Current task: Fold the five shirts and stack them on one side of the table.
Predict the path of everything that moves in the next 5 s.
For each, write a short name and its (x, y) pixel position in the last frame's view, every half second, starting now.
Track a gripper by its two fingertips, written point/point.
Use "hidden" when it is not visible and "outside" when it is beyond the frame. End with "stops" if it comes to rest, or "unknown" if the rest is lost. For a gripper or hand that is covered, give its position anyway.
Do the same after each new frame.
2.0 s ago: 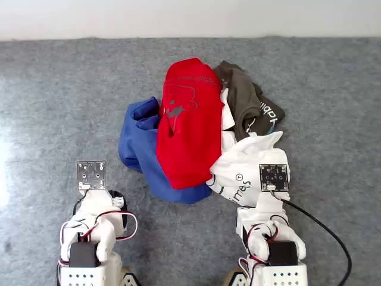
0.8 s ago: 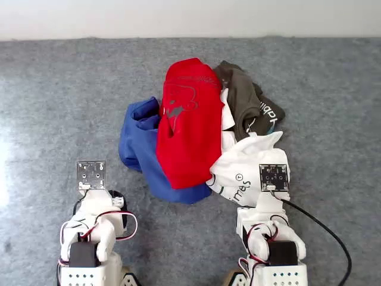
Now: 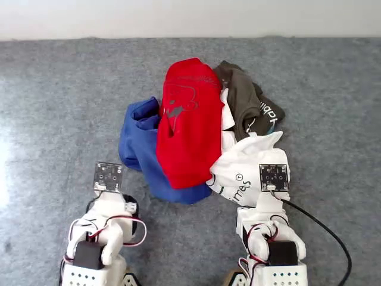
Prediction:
red shirt: (189, 124) (189, 124) (189, 124) (189, 124) (156, 120) (114, 116) (72, 111) (51, 133) (36, 162) (33, 167) (33, 167)
dark blue shirt: (163, 151) (163, 151) (163, 151) (163, 151) (139, 149) (110, 145) (81, 142) (58, 154) (36, 171) (32, 174) (32, 174)
left gripper: (124, 210)/(117, 209) (124, 173)/(119, 178) (150, 171)/(132, 162) (176, 168)/(145, 146) (139, 159)/(113, 140) (86, 148)/(69, 136) (33, 136)/(25, 132) (54, 129)/(33, 125) (93, 123)/(53, 118) (183, 135)/(149, 118) (217, 149)/(193, 128)

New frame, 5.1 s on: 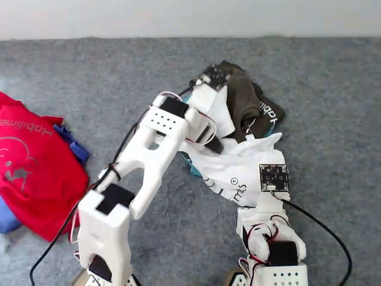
white shirt: (228, 149) (221, 153) (158, 143) (103, 139) (48, 136) stops
dark olive shirt: (239, 119) (239, 119) (239, 119) (239, 119) (239, 119) (239, 120) (239, 120) (220, 117) (135, 121) (60, 143) (44, 157)
left gripper: (221, 151)/(198, 131) (195, 137)/(190, 133) (152, 121)/(134, 119) (126, 108)/(92, 107) (100, 95)/(51, 95) (159, 113)/(129, 111) (218, 131)/(207, 126) (186, 111)/(180, 107) (82, 104)/(76, 103) outside outside

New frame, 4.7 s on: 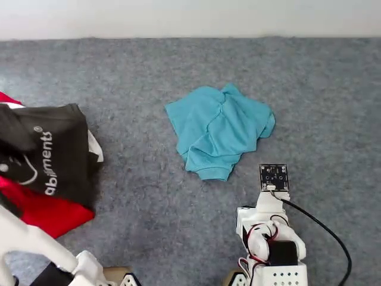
dark olive shirt: (43, 155) (45, 158) (46, 161) (46, 163) (43, 166) (37, 171) stops
teal shirt: (218, 129) (218, 129) (218, 129) (218, 129) (218, 129) (218, 129) (218, 129) (218, 129) (219, 128) (219, 119) (168, 123)
left gripper: outside outside outside (77, 160)/(60, 156) (83, 164)/(54, 158) (58, 159)/(29, 157) (112, 148)/(80, 138) (170, 167)/(148, 155) (215, 177)/(202, 166) (202, 151)/(197, 147) (130, 122)/(124, 119)

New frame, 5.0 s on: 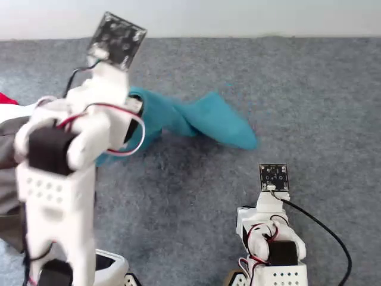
teal shirt: (168, 123) (169, 138) (170, 153) (170, 169) (169, 169) (168, 169) (166, 157) (165, 150) (165, 151) (166, 152) (168, 153)
left gripper: (130, 122)/(124, 119) (125, 126)/(118, 123) (121, 129)/(113, 126) (116, 132)/(107, 130) (141, 168)/(130, 160) (166, 203)/(152, 190) (171, 171)/(164, 164) (169, 154)/(161, 146) (161, 168)/(150, 158) (178, 192)/(171, 185) (198, 206)/(193, 201)

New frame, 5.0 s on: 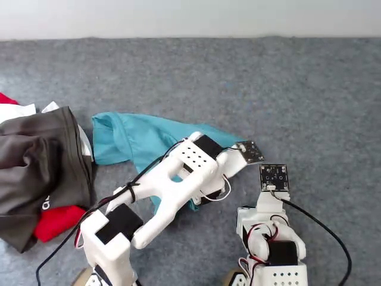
teal shirt: (168, 153) (168, 156) (168, 156) (168, 156) (168, 156) (168, 156) (168, 156) (168, 155) (168, 153) (167, 149) (161, 145)
left gripper: (198, 206)/(193, 201) (210, 201)/(196, 188) (173, 217)/(161, 205) (172, 221)/(160, 208) (171, 224)/(159, 210) (168, 227)/(158, 213) (169, 224)/(160, 214) (171, 218)/(165, 212) (168, 208)/(163, 204) (146, 191)/(141, 188) (89, 162)/(83, 161)

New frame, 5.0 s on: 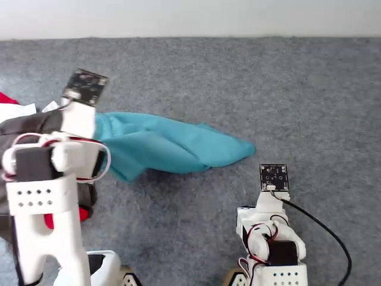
teal shirt: (161, 145) (143, 150) (141, 150) (139, 149) (135, 146) (133, 144) (130, 147) (125, 150) (124, 146) stops
left gripper: (89, 162)/(83, 161) (57, 168)/(51, 168) (56, 168)/(50, 168) (55, 167)/(49, 167) (55, 167)/(49, 167) (53, 174)/(47, 174) (46, 173)/(40, 173) (40, 170)/(35, 172) stops
right gripper: (255, 217)/(262, 217) (239, 194)/(246, 192) (227, 185)/(234, 182) (215, 176)/(223, 171) (202, 155)/(208, 150) (195, 118)/(200, 114) (195, 126)/(202, 121) (189, 144)/(196, 139) (184, 135)/(190, 131) (182, 127)/(189, 121) (183, 153)/(191, 147)

